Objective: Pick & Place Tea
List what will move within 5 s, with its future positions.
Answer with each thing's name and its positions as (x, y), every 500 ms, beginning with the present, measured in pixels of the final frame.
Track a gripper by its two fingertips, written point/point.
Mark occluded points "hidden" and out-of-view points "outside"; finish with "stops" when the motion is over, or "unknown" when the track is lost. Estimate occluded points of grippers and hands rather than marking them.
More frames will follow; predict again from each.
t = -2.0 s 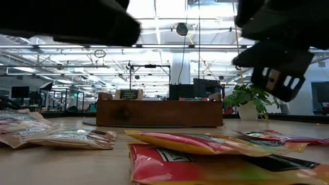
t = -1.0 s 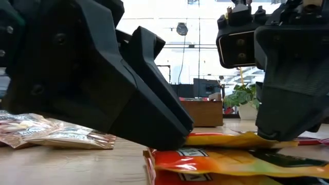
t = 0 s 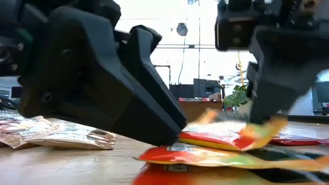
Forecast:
orange tea packet: (231, 133) (216, 88) (184, 59) (171, 76) (166, 81) (163, 85) (159, 95) (153, 100) hidden hidden hidden
left gripper: (173, 142)/(185, 125) (143, 110)/(157, 94) (110, 95)/(124, 81) (67, 57)/(77, 48) (48, 32)/(55, 26) (61, 32)/(68, 26) (70, 37)/(75, 30) (77, 40)/(81, 34) (77, 40)/(80, 34) (61, 38)/(67, 33) (63, 33)/(69, 27)
right gripper: (258, 123)/(253, 119) (237, 71)/(233, 68) (198, 47)/(195, 44) (179, 66)/(177, 63) (173, 70)/(170, 68) (170, 75)/(168, 73) (172, 90)/(169, 87) (172, 96)/(168, 93) (169, 79)/(167, 76) (162, 43)/(156, 30) (163, 56)/(158, 48)

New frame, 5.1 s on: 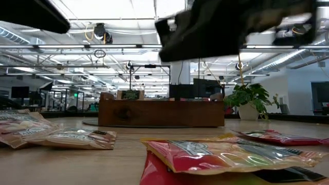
brown tea packet: (73, 139) (73, 139) (73, 139) (73, 139) (73, 139) (73, 139) (73, 139) (73, 139) (73, 139) (75, 139) (89, 139)
left gripper: (64, 32)/(70, 26) (93, 66)/(98, 62) outside outside outside outside outside outside (41, 105)/(52, 98) (52, 138)/(66, 133) (68, 140)/(79, 134)
right gripper: (163, 61)/(159, 53) (153, 69)/(150, 64) (149, 53)/(145, 47) (152, 52)/(149, 46) (149, 63)/(145, 57) (84, 101)/(81, 95) (58, 84)/(55, 79) (85, 119)/(81, 114) (96, 126)/(91, 121) (104, 133)/(99, 128) (108, 132)/(103, 128)

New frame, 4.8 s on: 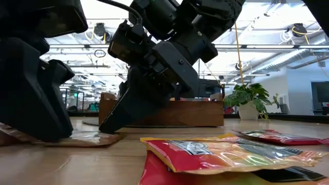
brown tea packet: (81, 139) (101, 138) (101, 138) (103, 138) (108, 129) (118, 110) (128, 90) (133, 81) (131, 87) (131, 94) (132, 106)
left gripper: (58, 140)/(70, 135) (82, 141)/(93, 134) (82, 141)/(93, 134) (84, 142)/(94, 134) (77, 136)/(86, 129) (55, 121)/(63, 114) (33, 105)/(41, 100) (18, 94)/(26, 89) (14, 90)/(22, 84) (17, 86)/(25, 79) (33, 85)/(39, 78)
right gripper: (104, 133)/(99, 128) (113, 132)/(108, 127) (132, 126)/(129, 122) (128, 130)/(123, 126) (129, 123)/(123, 119) (137, 100)/(131, 96) (144, 77)/(140, 73) (146, 66)/(143, 63) (140, 75)/(137, 73) (138, 85)/(135, 82) (138, 99)/(134, 96)

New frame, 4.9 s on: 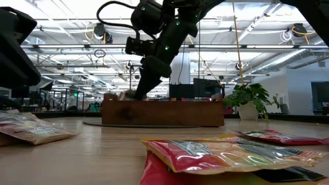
left gripper: (34, 85)/(40, 78) (29, 85)/(35, 78) (23, 88)/(30, 81) (50, 78)/(58, 72) (97, 60)/(104, 54) outside outside outside outside outside outside
right gripper: (139, 100)/(135, 98) (135, 93)/(132, 90) (186, 61)/(183, 59) (243, 57)/(235, 45) (283, 80)/(267, 54) outside outside outside outside outside outside

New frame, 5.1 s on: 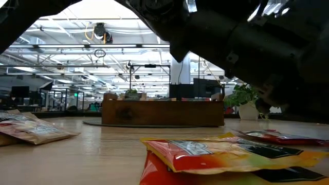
red tea packet: hidden hidden hidden hidden (290, 66) (219, 52) (204, 81) (195, 95) (196, 95) (196, 96) (195, 99)
left gripper: outside outside outside outside (202, 134)/(209, 128) (174, 144)/(180, 133) (147, 144)/(153, 129) (139, 144)/(145, 127) (148, 144)/(153, 125) (146, 145)/(151, 126) (141, 145)/(147, 127)
right gripper: outside outside outside outside (292, 48)/(287, 45) (226, 42)/(222, 40) (207, 71)/(204, 69) (199, 86)/(196, 84) (200, 84)/(197, 82) (200, 78)/(197, 76) (196, 66)/(193, 64)

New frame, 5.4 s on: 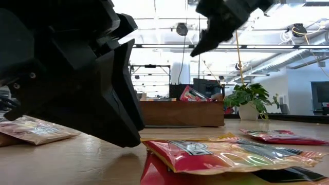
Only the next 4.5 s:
red tea packet: (194, 101) (194, 101) (194, 101) (193, 94) (196, 90) (195, 99) (191, 105) (190, 107) stops
left gripper: (137, 145)/(143, 128) (141, 146)/(148, 128) (143, 146)/(150, 128) (145, 146)/(151, 128) (148, 146)/(153, 128) (147, 146)/(154, 128) (144, 147)/(151, 130) (142, 147)/(149, 130) outside outside
right gripper: (193, 57)/(191, 54) (195, 76)/(193, 74) (197, 90)/(193, 87) (199, 92)/(194, 87) (200, 90)/(195, 84) (198, 99)/(193, 94) (196, 101)/(190, 98) (194, 75)/(190, 72) (221, 42)/(211, 40) outside

